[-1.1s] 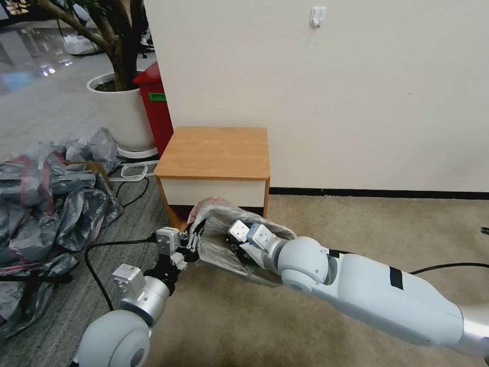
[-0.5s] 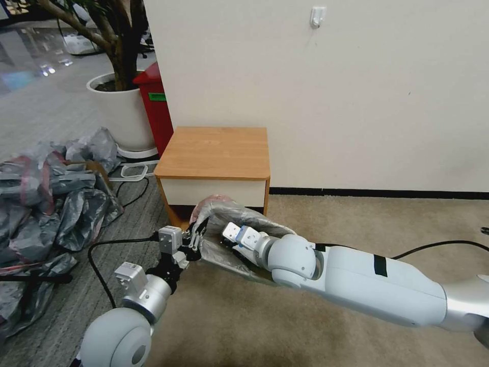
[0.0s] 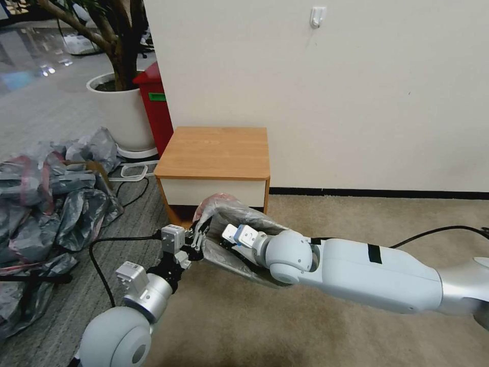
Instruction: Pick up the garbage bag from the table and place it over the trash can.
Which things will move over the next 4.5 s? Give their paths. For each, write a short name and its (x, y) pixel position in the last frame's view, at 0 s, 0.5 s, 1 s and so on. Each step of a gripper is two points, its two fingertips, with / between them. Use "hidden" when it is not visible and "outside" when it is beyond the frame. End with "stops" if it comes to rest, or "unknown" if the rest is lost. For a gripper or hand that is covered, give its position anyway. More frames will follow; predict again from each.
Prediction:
pale green trash can: (243, 248) (243, 249) (242, 252) (237, 258) (233, 265) (241, 276) (250, 288) (251, 292) (251, 294) (251, 296)
gray garbage bag: (242, 241) (243, 242) (241, 245) (237, 250) (232, 256) (241, 268) (249, 280) (251, 284) (251, 287) (251, 289)
robot's left gripper: (208, 215)/(211, 216) (209, 213)/(213, 214) (206, 217)/(209, 218) (201, 228)/(203, 227) (194, 247)/(197, 246) (200, 260)/(203, 259) (210, 269)/(213, 268) (213, 273)/(222, 271) (197, 274)/(224, 270) (143, 237)/(182, 240)
robot's right gripper: (226, 241)/(226, 241) (226, 244)/(226, 244) (227, 241)/(227, 241) (229, 235)/(229, 235) (274, 205)/(269, 208) (332, 226)/(306, 226) (343, 223)/(305, 223) (345, 223)/(308, 223) (345, 224)/(307, 224) (362, 239)/(324, 236)

